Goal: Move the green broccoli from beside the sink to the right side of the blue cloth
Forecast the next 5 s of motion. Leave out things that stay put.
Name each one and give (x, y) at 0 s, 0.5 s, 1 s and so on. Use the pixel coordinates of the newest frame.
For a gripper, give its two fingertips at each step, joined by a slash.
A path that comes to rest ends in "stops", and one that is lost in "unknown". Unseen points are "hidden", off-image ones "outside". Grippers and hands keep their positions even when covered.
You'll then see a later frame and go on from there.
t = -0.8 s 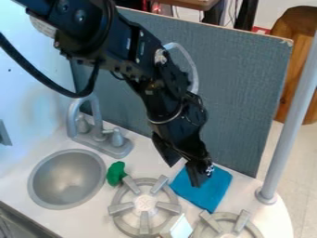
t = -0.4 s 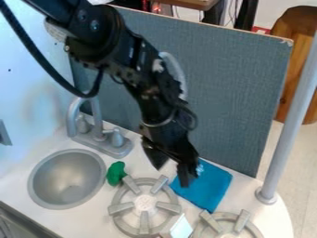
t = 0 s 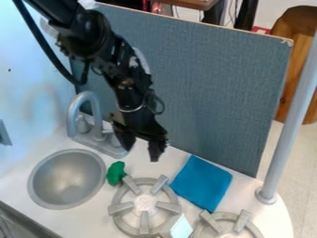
green toy broccoli: (117, 173) (117, 173) (117, 173) (117, 173) (117, 173) (117, 174) (119, 171) (128, 164) (141, 156) (158, 152) (188, 164)
black robot gripper: (128, 151)/(154, 161) (114, 152)/(139, 162) (101, 153)/(124, 163) (87, 155)/(109, 164) (90, 161)/(111, 168) (98, 168)/(119, 175) (108, 170)/(127, 178) (120, 164)/(136, 170) (133, 155)/(147, 160) (150, 150)/(161, 155) (180, 162)/(191, 167)

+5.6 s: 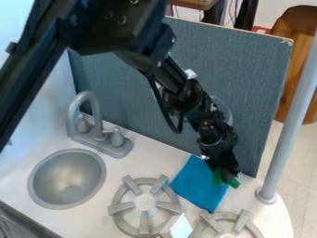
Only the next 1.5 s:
green toy broccoli: (224, 178) (231, 184) (239, 190) (245, 195)
black robot gripper: (216, 175)/(226, 182) (217, 181)/(230, 194) (217, 187)/(233, 205) (217, 192)/(235, 214)

